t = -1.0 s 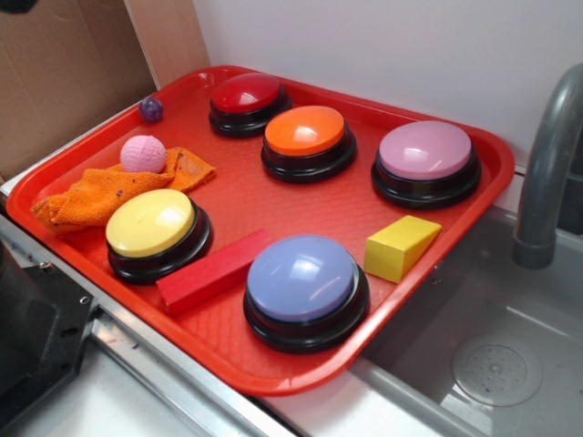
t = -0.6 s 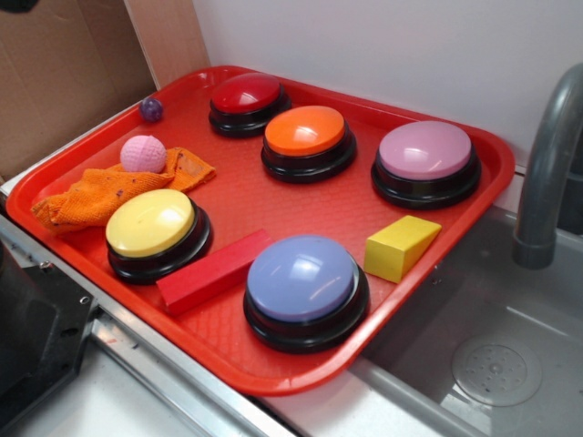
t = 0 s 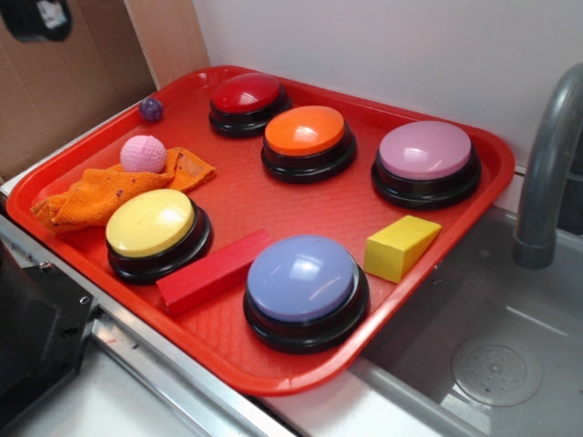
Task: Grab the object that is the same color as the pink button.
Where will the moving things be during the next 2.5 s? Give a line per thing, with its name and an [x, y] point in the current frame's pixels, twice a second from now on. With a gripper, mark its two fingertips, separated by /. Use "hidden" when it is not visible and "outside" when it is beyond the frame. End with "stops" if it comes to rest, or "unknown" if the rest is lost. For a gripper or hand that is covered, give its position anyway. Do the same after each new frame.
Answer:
pink ball: [143, 156] [143, 156] [143, 156] [142, 160] [125, 138] [108, 116]
orange cloth: [118, 190] [118, 190] [118, 190] [106, 196] [101, 198] [98, 198]
robot's right gripper: outside/[57, 39] [41, 98]/[113, 92] [87, 137]/[153, 122] [114, 164]/[174, 149] [123, 169]/[166, 159] [97, 99]/[138, 102]

